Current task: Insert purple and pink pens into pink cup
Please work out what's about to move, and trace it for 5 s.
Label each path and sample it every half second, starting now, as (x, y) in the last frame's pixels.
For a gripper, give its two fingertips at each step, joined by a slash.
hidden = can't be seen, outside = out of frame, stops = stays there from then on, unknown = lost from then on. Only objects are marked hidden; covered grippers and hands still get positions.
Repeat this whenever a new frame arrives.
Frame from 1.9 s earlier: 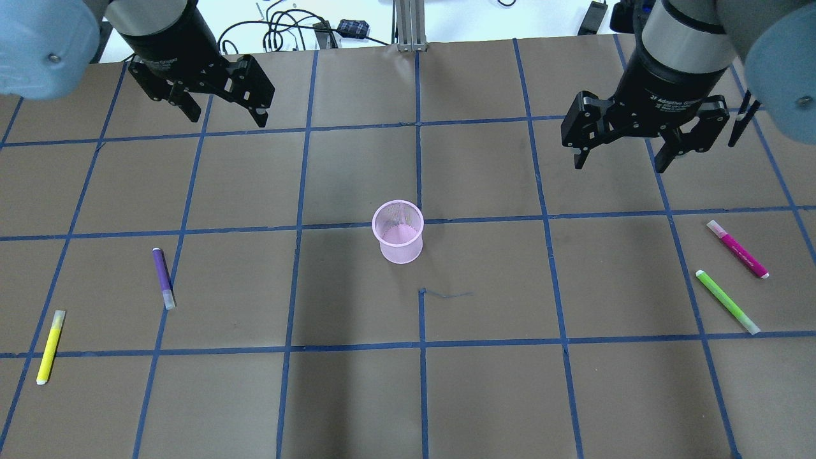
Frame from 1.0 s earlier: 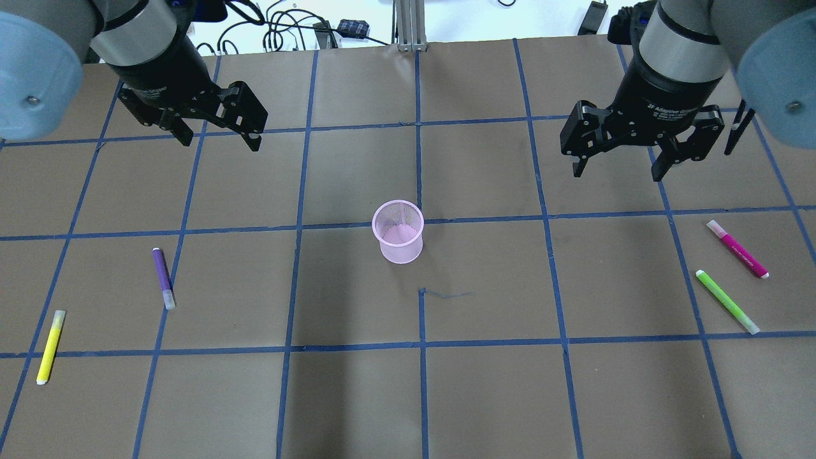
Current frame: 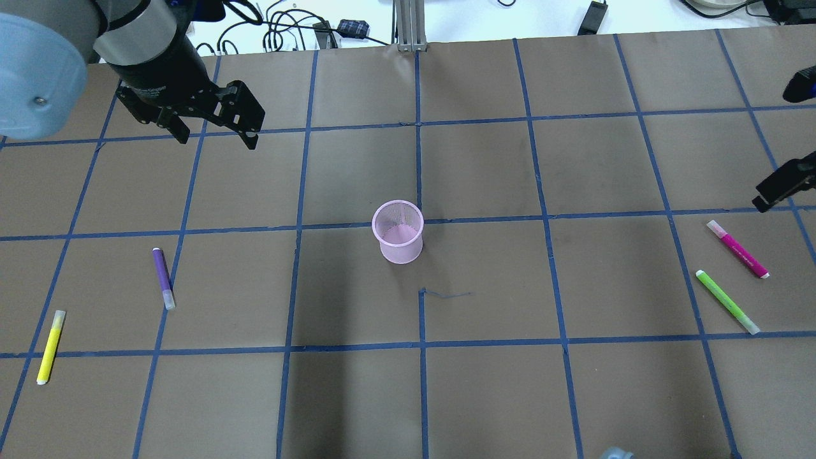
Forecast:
purple pen: (163, 278) (163, 278) (163, 278) (163, 278) (163, 278) (163, 278) (163, 278) (163, 278) (162, 275) (160, 266) (159, 255)
pink pen: (738, 249) (738, 249) (738, 249) (738, 249) (738, 249) (739, 249) (740, 251) (740, 252) (732, 234) (681, 189) (624, 162)
robot's left gripper: (190, 139)/(252, 144) (163, 167)/(221, 164) (120, 203)/(173, 191) (126, 231)/(174, 218) (131, 247)/(177, 234) (132, 258)/(176, 244) (131, 266)/(174, 250) (136, 266)/(174, 252) (148, 265)/(171, 257) (157, 259)/(165, 256) (153, 234)/(162, 231)
robot's right gripper: (759, 205)/(812, 187) (803, 246)/outside (791, 259)/outside (775, 268)/(800, 240) (762, 279)/(786, 253) (762, 278)/(777, 262) (759, 279)/(772, 265) (760, 279)/(768, 270) (777, 263)/(782, 257) (746, 200)/(750, 193) (663, 173)/(667, 165)

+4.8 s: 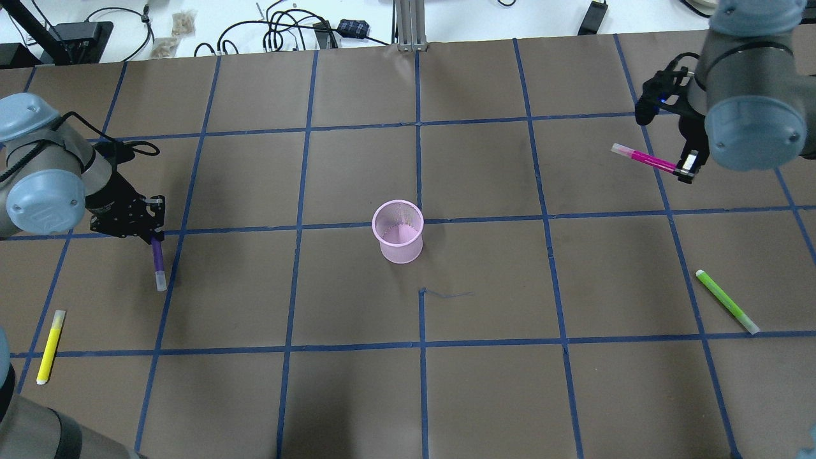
purple pen: (158, 260) (162, 245) (165, 237) (168, 232) (173, 231) (178, 229) (183, 225) (191, 218) (252, 191) (342, 180) (381, 195)
pink pen: (648, 159) (578, 168) hidden hidden (402, 245) (401, 243) (400, 240) stops
robot's left gripper: (154, 241)/(162, 239) (157, 222)/(165, 220) (162, 212)/(171, 210) (165, 208)/(174, 206) (168, 206)/(177, 204) (178, 203)/(188, 201) (180, 199)/(189, 198) (184, 193)/(193, 192) (250, 161)/(259, 161) (343, 145)/(352, 145) (375, 170)/(385, 170)
robot's right gripper: (688, 180)/(693, 172) (624, 170)/(627, 161) (549, 198)/(551, 188) (482, 216)/(482, 206) (450, 235)/(450, 225) (446, 238)/(446, 229) (442, 241)/(442, 217) (468, 215)/(475, 162) (560, 148)/(603, 110) (559, 124)/(619, 116) (572, 116)/(635, 116)

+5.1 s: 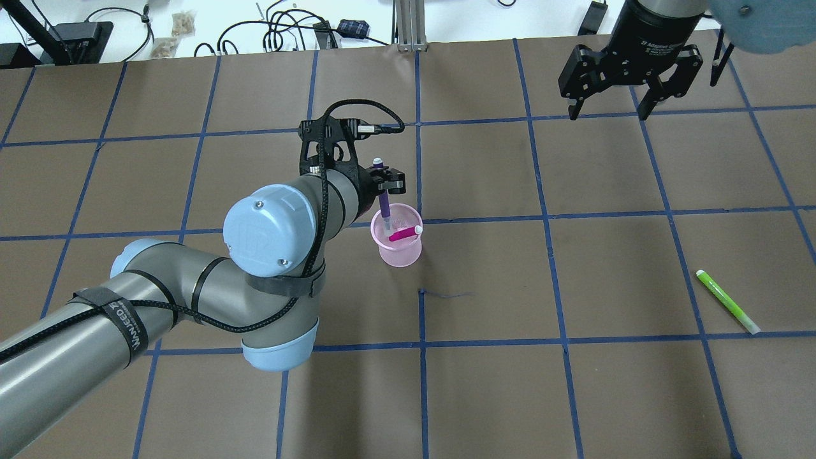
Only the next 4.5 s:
purple pen: (384, 196) (394, 200) (394, 205) (393, 212) (394, 227) stops
robot's left gripper: (377, 171)/(387, 171) (388, 175)/(398, 175) (389, 184)/(399, 184) (388, 187)/(397, 187) (374, 185)/(399, 186) (367, 165)/(396, 164) (310, 111)/(349, 107) (236, 123)/(296, 119) (198, 131)/(260, 129) (184, 132)/(248, 131)
robot's right gripper: (574, 116)/(638, 117) (579, 140)/(646, 144) (582, 143)/(651, 147) (573, 146)/(642, 151) (571, 147)/(640, 152) (571, 148)/(640, 153) (569, 161)/(638, 166) (569, 163)/(637, 168) (569, 164)/(638, 169) (568, 171)/(636, 176)

